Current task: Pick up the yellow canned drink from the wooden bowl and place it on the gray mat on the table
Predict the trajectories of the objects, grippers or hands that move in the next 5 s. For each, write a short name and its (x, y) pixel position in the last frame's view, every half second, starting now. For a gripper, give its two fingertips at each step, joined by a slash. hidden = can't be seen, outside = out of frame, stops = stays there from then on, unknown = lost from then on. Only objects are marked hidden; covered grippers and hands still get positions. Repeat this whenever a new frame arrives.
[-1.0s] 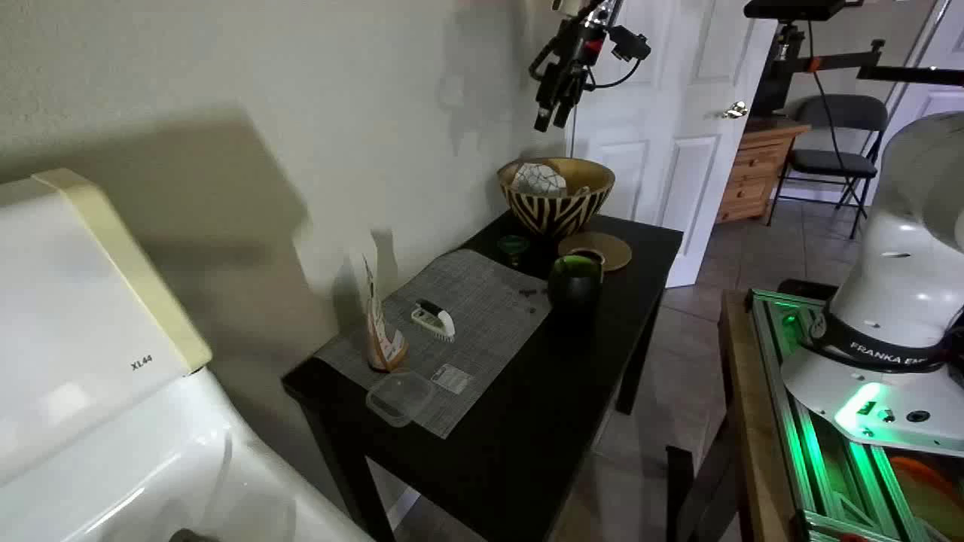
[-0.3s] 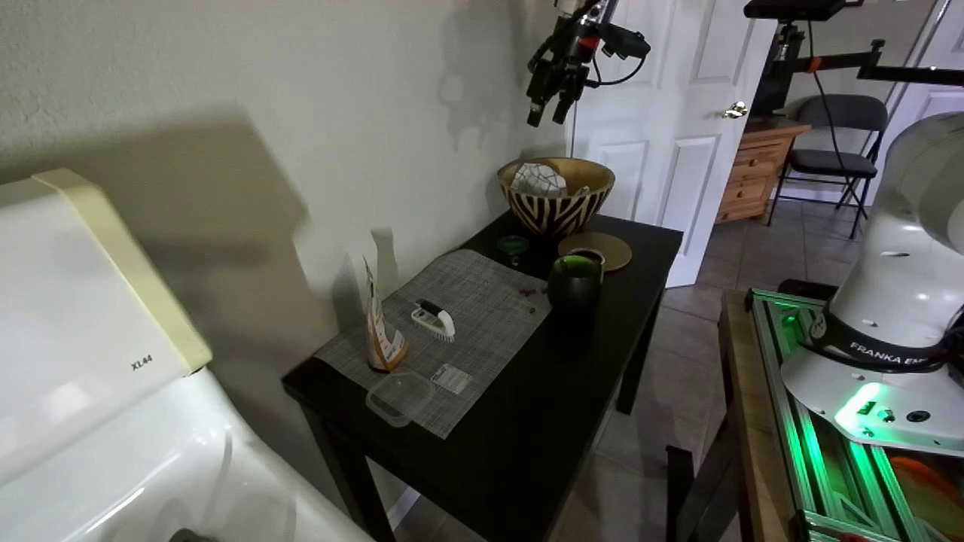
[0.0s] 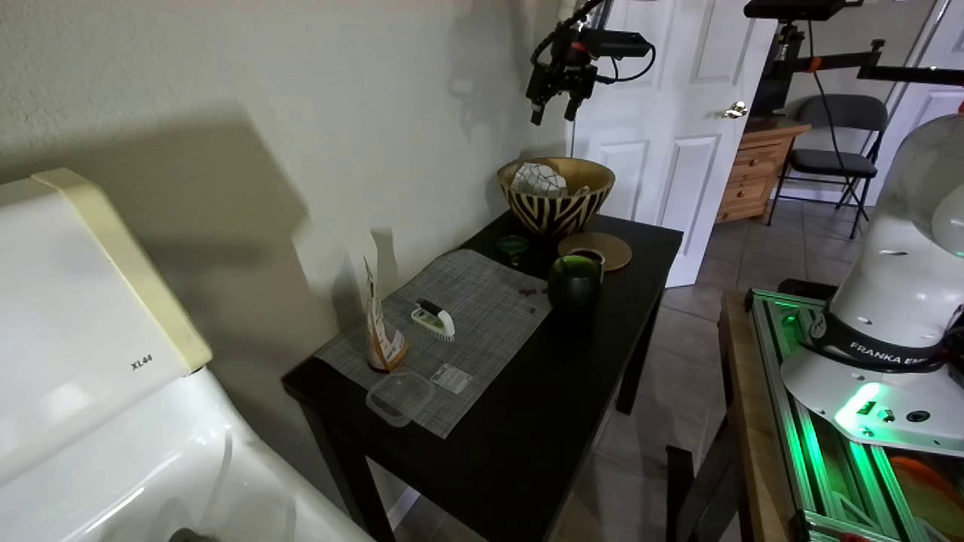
gripper: (568, 119)/(538, 124) (611, 123)/(577, 129) (616, 128)/(582, 131) (610, 141)/(575, 141) (590, 159)/(558, 156) (580, 163)/(549, 161) (574, 173)/(544, 171) (568, 174)/(538, 172) (559, 177)/(530, 176) (555, 183)/(535, 182) (558, 180)/(538, 179)

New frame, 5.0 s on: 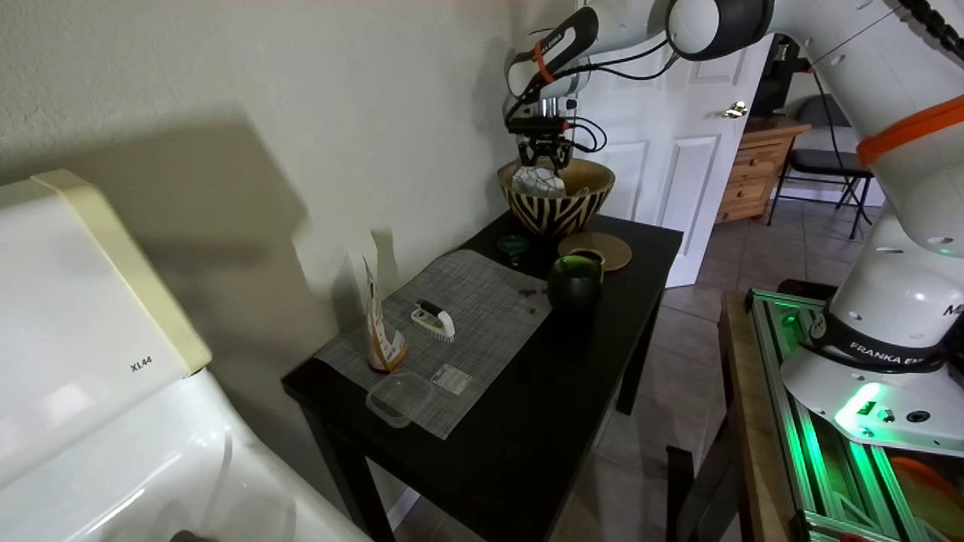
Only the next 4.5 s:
yellow drink can: hidden (568, 139) (552, 130) (533, 143) (523, 173) (508, 205) (489, 236) (486, 247) (482, 258) (480, 263)
gripper: (558, 180)/(538, 179) (577, 136)/(555, 137) (574, 102)/(549, 105) (543, 132)/(517, 138) (545, 152)/(520, 162) (516, 180)/(493, 188) (505, 217)/(482, 225) (499, 238)/(478, 246) (495, 236)/(467, 247) (491, 203)/(459, 217)

